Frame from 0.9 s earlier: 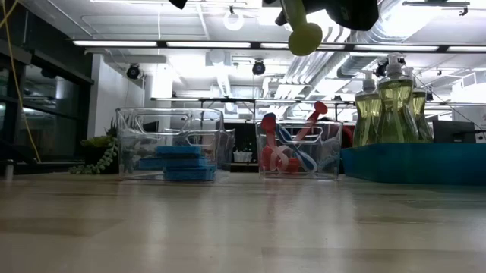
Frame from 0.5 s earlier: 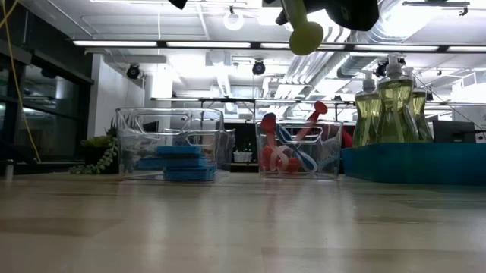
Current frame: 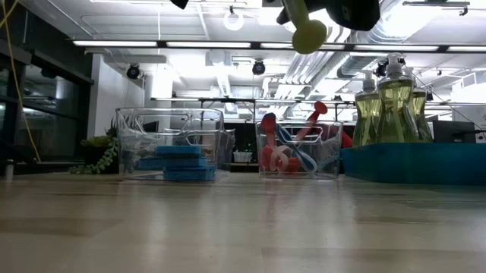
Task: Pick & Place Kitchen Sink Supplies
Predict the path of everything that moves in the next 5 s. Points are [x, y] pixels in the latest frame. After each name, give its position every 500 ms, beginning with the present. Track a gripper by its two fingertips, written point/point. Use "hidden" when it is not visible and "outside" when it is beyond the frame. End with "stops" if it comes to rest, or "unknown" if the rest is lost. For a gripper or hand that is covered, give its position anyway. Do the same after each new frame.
yellow-green dish brush: [294, 8] [283, 15] [277, 37] [272, 63] [277, 82] [299, 94] [291, 107] [292, 127] stops
robot's right gripper: [270, 4]/[278, 19] [268, 20]/[276, 34] [272, 49]/[281, 59] [264, 70]/[273, 77] [271, 90]/[278, 95] [294, 91]/[302, 97] [290, 96]/[299, 102] [285, 95]/[294, 102] [296, 38]/[302, 47] outside outside

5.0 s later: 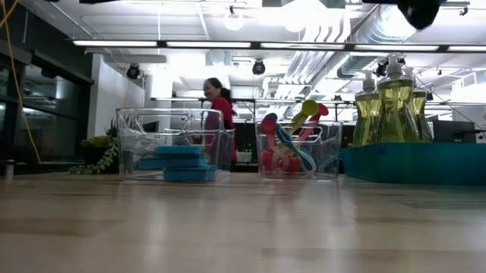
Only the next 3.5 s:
robot's left gripper: outside [111, 6]/[91, 2] [106, 39]/[89, 34] [105, 30]/[83, 26] [117, 48]/[96, 52] [121, 51]/[103, 58] stops
robot's right gripper: outside [352, 19]/[348, 33] [360, 52]/[357, 60] [367, 59]/[364, 66] [372, 70]/[369, 74] [379, 124]/[379, 125] stops

